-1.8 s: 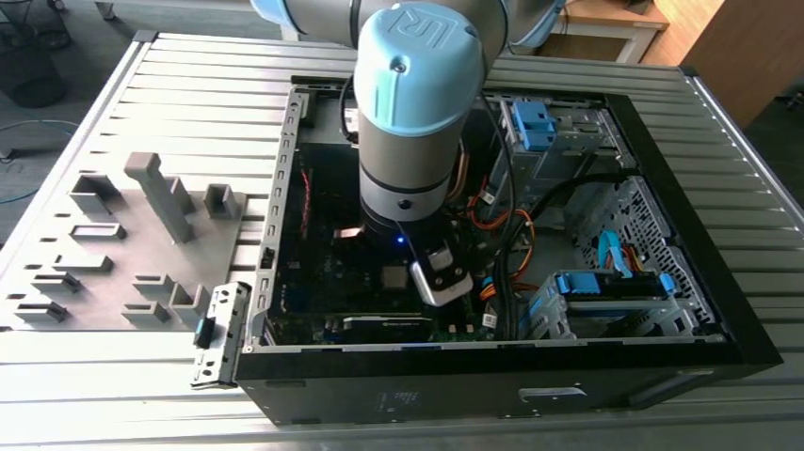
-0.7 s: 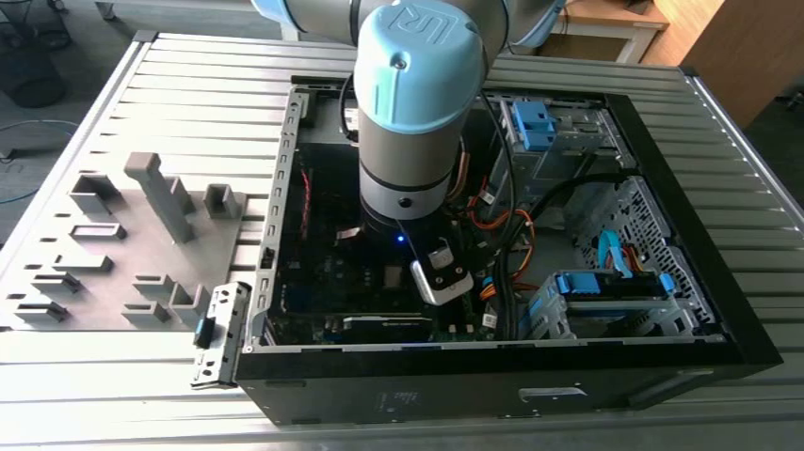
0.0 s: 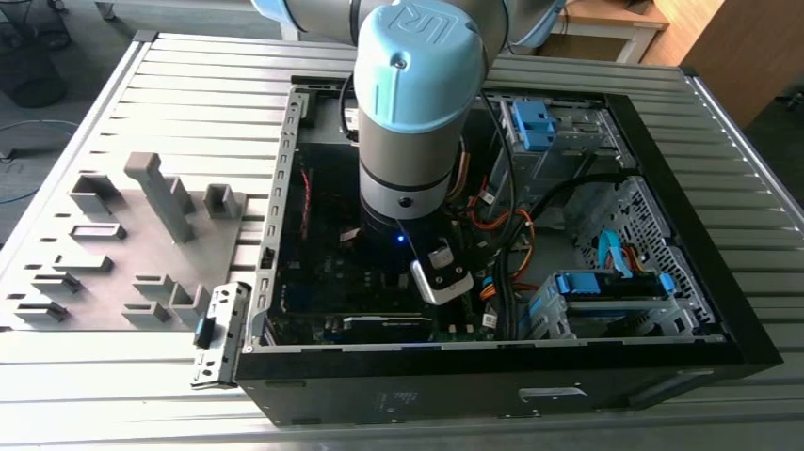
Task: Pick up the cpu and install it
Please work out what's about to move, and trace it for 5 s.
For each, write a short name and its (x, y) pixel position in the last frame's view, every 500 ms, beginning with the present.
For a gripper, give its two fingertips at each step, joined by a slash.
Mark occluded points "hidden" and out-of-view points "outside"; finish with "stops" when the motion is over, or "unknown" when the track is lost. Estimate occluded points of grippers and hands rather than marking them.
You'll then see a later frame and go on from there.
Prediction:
gripper: (402, 280)/(397, 280) (400, 280)/(400, 280) (401, 280)/(401, 280) (402, 280)/(401, 280) (402, 280)/(401, 280) (402, 275)/(402, 275) (403, 268)/(403, 268) stops

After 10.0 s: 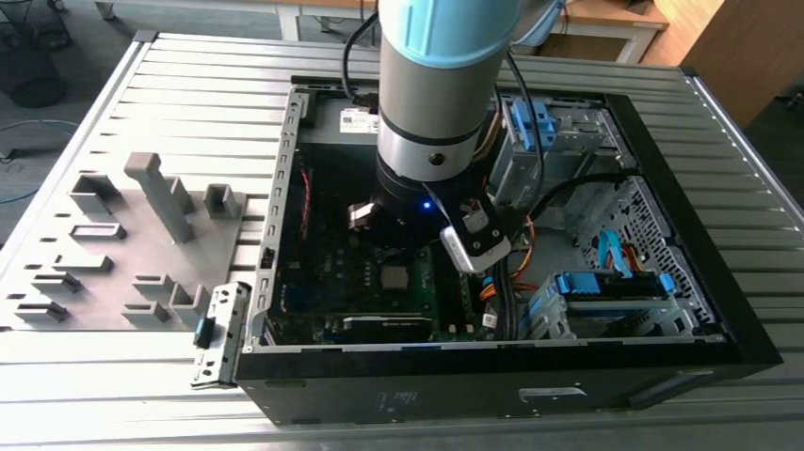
gripper: (412, 259)/(412, 259) (412, 259)/(412, 259) (412, 259)/(412, 259) (412, 259)/(412, 259) (412, 259)/(412, 259) (414, 258)/(414, 258) (418, 257)/(418, 257) (421, 257)/(421, 257) (421, 254)/(421, 254) (422, 251)/(421, 251) (423, 247)/(423, 247)

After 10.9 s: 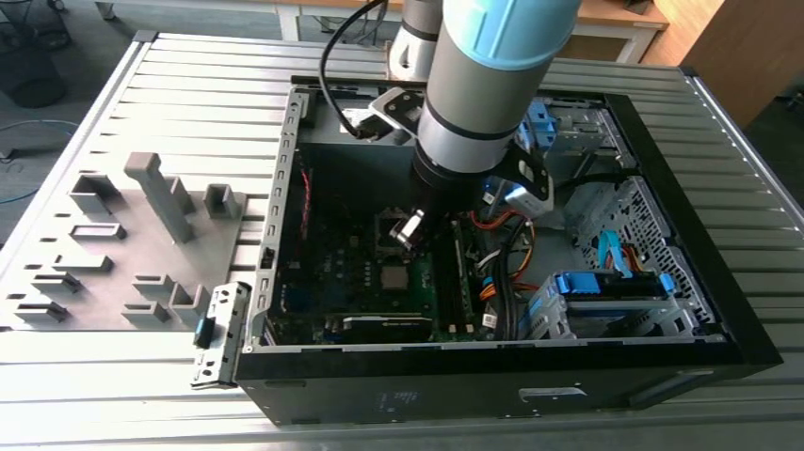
gripper: (430, 246)/(430, 246) (430, 246)/(430, 246) (429, 243)/(429, 243) (429, 240)/(429, 240) (430, 239)/(430, 239) (432, 237)/(432, 237) (431, 234)/(431, 234) stops

